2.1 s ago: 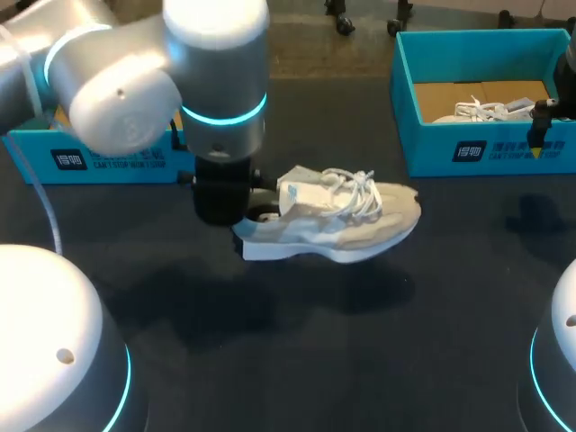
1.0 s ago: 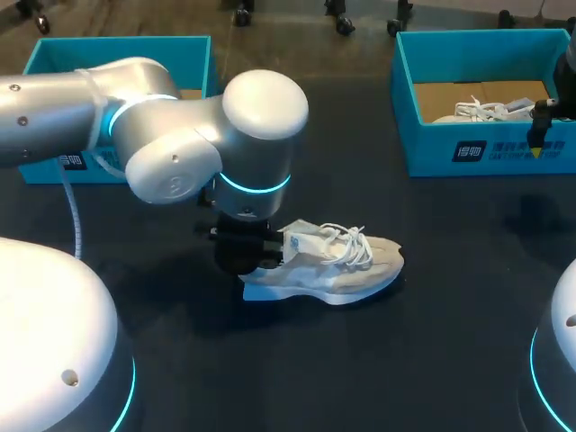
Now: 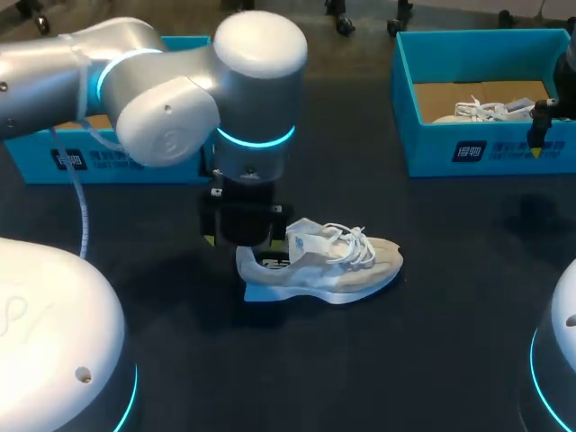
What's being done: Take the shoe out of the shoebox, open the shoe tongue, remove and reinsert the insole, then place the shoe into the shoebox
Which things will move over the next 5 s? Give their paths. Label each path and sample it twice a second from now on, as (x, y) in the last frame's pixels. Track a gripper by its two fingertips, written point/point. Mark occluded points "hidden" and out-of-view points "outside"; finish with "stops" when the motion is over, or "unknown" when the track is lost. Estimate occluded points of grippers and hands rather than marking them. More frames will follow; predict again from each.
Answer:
robot's left gripper: (267, 244)/(217, 242) (257, 218)/(206, 226) (241, 209)/(189, 216) (223, 203)/(173, 218) (202, 199)/(160, 224) (191, 211)/(162, 243) (176, 220)/(157, 256) (172, 223)/(157, 261) (171, 224)/(157, 263) (176, 217)/(168, 255) (201, 240)/(196, 279)

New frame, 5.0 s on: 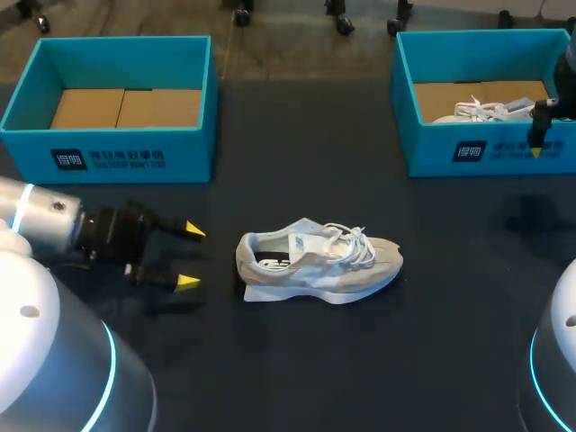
robot's left gripper: (201, 240)/(196, 279) (233, 246)/(231, 284) (254, 254)/(252, 293) (269, 254)/(268, 294) (277, 254)/(275, 293) (277, 252)/(273, 285) stops
robot's right gripper: (537, 156)/outside (537, 156)/outside (537, 156)/outside (537, 156)/outside (537, 156)/outside (537, 156)/outside (537, 156)/outside (522, 155)/(574, 156) (469, 153)/(522, 155) (413, 172)/(465, 175) (369, 186)/(421, 186)

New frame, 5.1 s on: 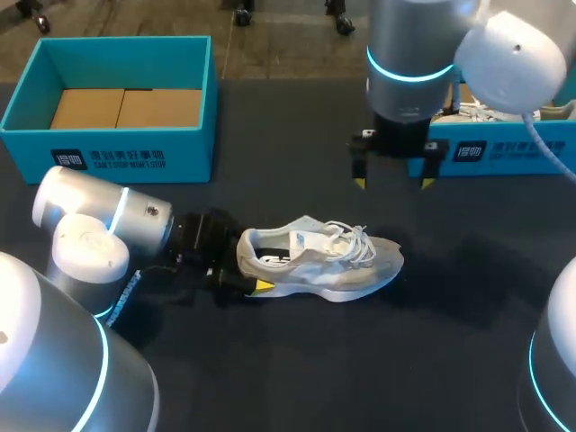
robot's right gripper: (367, 185)/(419, 185) (342, 194)/(394, 191) (302, 208)/(354, 207) (289, 228)/(339, 225) (282, 246)/(330, 242) (286, 260)/(332, 252) (313, 252)/(336, 245) (332, 238)/(334, 238) (361, 229)/(363, 228) (382, 239)/(386, 239) (383, 248)/(403, 248)

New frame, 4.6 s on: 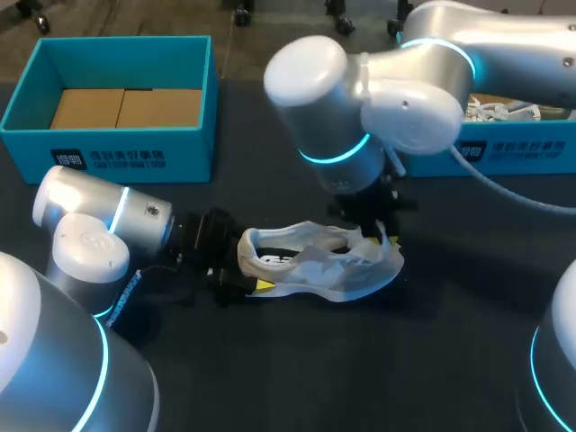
robot's right gripper: (383, 242)/(391, 242) (383, 250)/(405, 250) (373, 240)/(419, 240) (356, 216)/(405, 209) (323, 190)/(370, 171) (303, 177)/(320, 161) (294, 187)/(294, 187) (294, 196)/(294, 196) (301, 216)/(301, 216) (302, 237)/(302, 237) (306, 257)/(306, 256)

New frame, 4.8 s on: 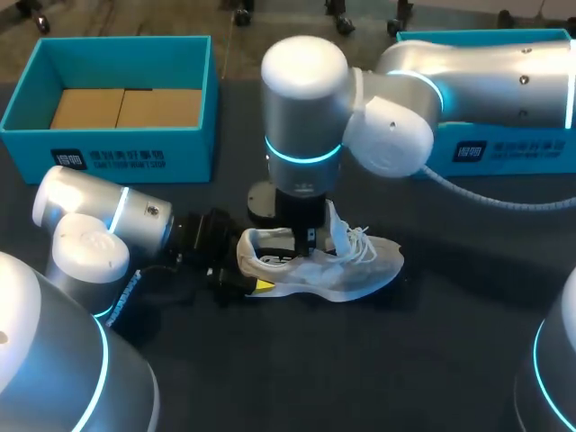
black insole with white logo: (321, 265) (321, 265) (321, 265) (321, 265) (323, 262) (322, 253) (313, 247) (302, 242) (293, 239) stops
robot's right gripper: (303, 255)/(303, 255) (307, 260)/(307, 244) (300, 269)/(299, 251) (296, 266)/(296, 265) (303, 265)/(303, 264) (315, 243)/(315, 242) (300, 224)/(300, 223) (277, 219)/(277, 217) (285, 222)/(279, 207) (284, 223)/(277, 211) (274, 230)/(268, 221)

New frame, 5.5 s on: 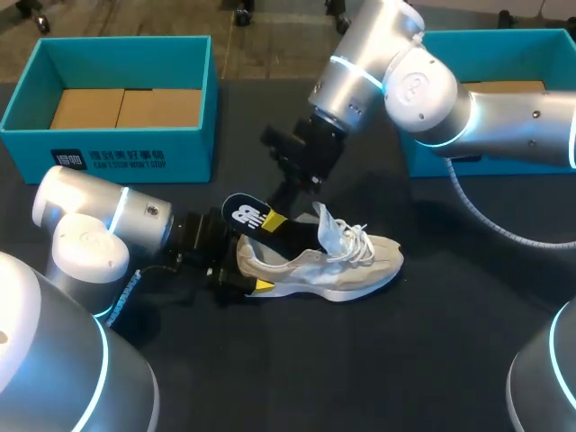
black insole with white logo: (292, 239) (290, 231) (288, 223) (275, 194) (265, 144) (266, 97) (269, 95) (290, 78) (314, 77) (325, 86) (329, 90)
robot's right gripper: (267, 230)/(266, 229) (259, 206)/(258, 205) (265, 198)/(265, 197) (255, 172)/(255, 171) (247, 120)/(247, 120) (251, 72)/(251, 71) (256, 75)/(256, 74) (279, 49)/(279, 49) (306, 29)/(306, 28) (317, 46)/(317, 46) (330, 48)/(330, 47)

